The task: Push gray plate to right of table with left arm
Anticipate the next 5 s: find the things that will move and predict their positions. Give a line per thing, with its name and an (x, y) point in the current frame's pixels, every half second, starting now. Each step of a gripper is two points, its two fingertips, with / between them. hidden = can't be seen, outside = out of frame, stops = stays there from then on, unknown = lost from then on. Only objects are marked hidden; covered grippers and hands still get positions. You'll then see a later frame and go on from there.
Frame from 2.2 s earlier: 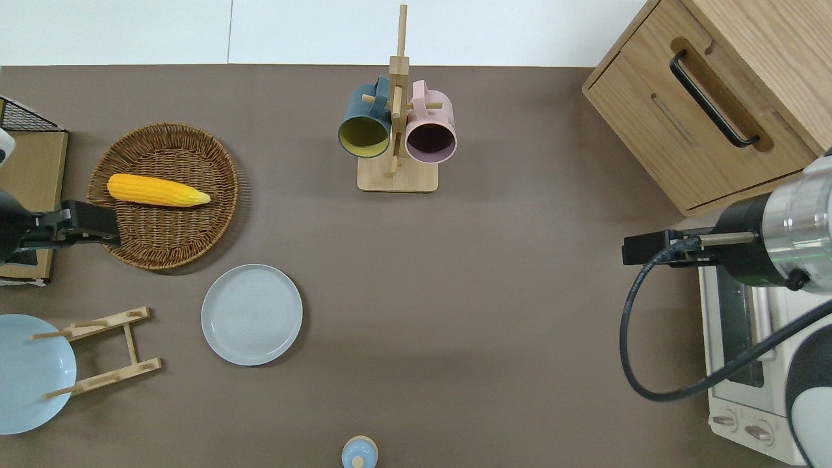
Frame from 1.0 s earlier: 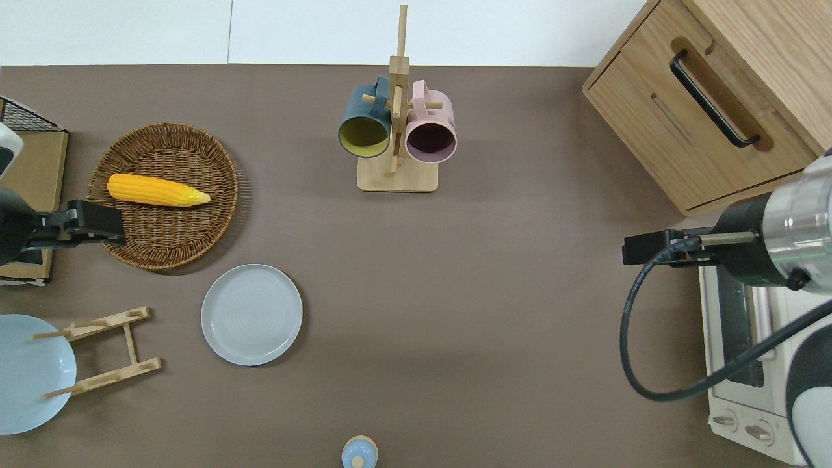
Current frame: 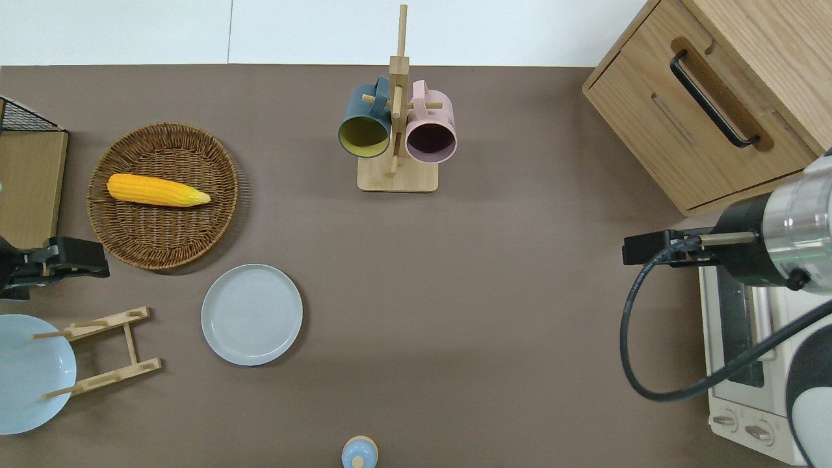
gray plate: (252, 315) (252, 315) (252, 315) (252, 315) (252, 315) (252, 315) (252, 315) (280, 317) (315, 318) (340, 319) (361, 321)
robot's left gripper: (105, 271)/(30, 292) (114, 277)/(45, 294) (112, 297)/(52, 309) (170, 322)/(119, 334) (223, 330)/(181, 341) (217, 336)/(200, 342) (215, 336)/(214, 337) (235, 334)/(234, 334) (270, 336)/(268, 336) (300, 340)/(299, 340) (326, 342)/(325, 343)

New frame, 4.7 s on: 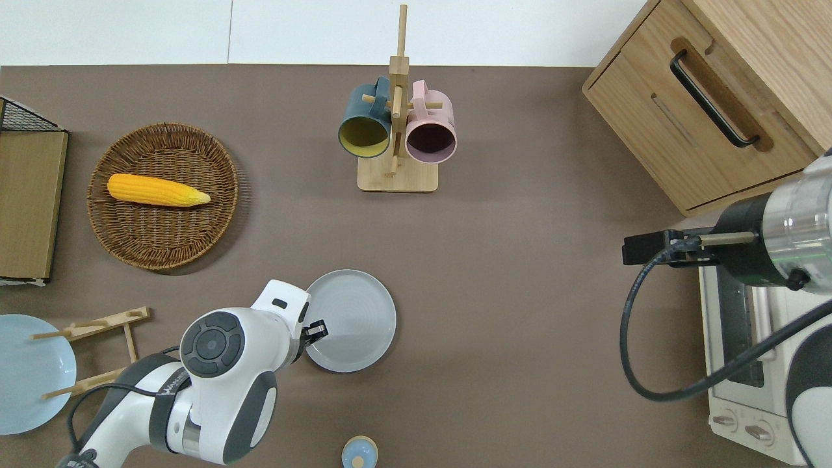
gray plate: (347, 320) (368, 321) (400, 323) (434, 324) (454, 326) (466, 323) (471, 322) stops
robot's left gripper: (309, 341)/(307, 342) (332, 342)/(331, 342) (364, 342)/(363, 343) (399, 348)/(398, 349) (419, 349)/(418, 350) (432, 346)/(430, 347) (440, 339)/(422, 349) (425, 325)/(383, 342) (370, 295)/(325, 314) (315, 279)/(266, 296) (236, 264)/(181, 279)

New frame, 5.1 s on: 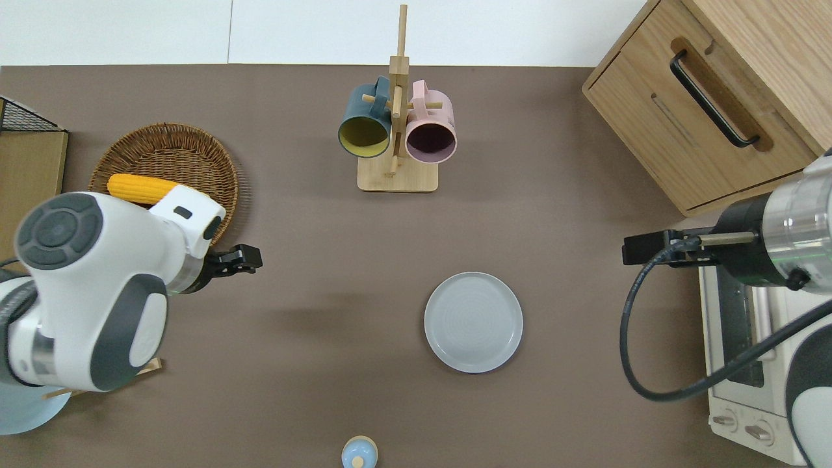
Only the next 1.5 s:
robot's left gripper: (222, 261)/(165, 276) (159, 261)/(93, 279) (123, 282)/(47, 295) (98, 292)/(18, 304)

